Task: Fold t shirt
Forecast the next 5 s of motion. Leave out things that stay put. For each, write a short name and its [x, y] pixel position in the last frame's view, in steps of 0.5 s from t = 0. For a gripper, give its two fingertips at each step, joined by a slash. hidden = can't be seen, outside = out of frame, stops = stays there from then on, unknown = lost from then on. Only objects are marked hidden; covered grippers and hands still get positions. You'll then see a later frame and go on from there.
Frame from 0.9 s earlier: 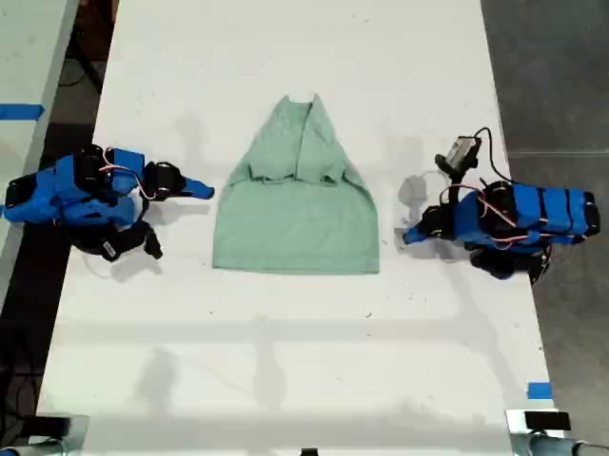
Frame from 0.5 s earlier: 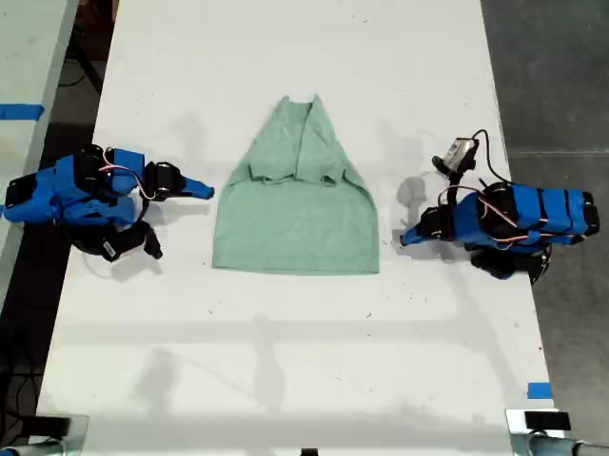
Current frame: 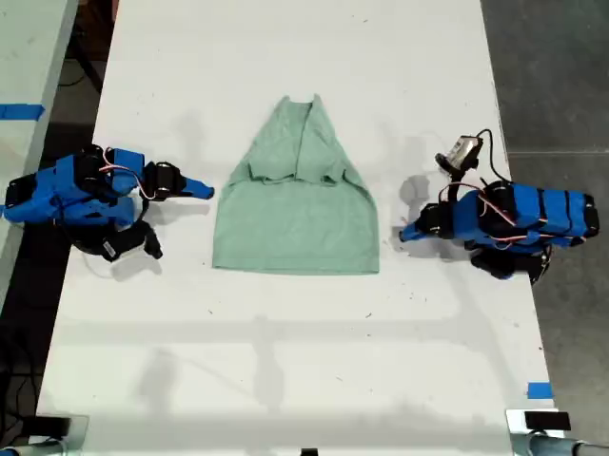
green t-shirt: [296, 200] [296, 200] [304, 203] [315, 208] [320, 212] [316, 212] [313, 212] stops
robot's right gripper: [403, 235]/[404, 235] [370, 226]/[386, 228] [382, 227]/[398, 229] [402, 222]/[404, 222] [345, 212]/[346, 212] [329, 220]/[339, 220] [366, 206]/[368, 206] [398, 233]/[399, 233] stops

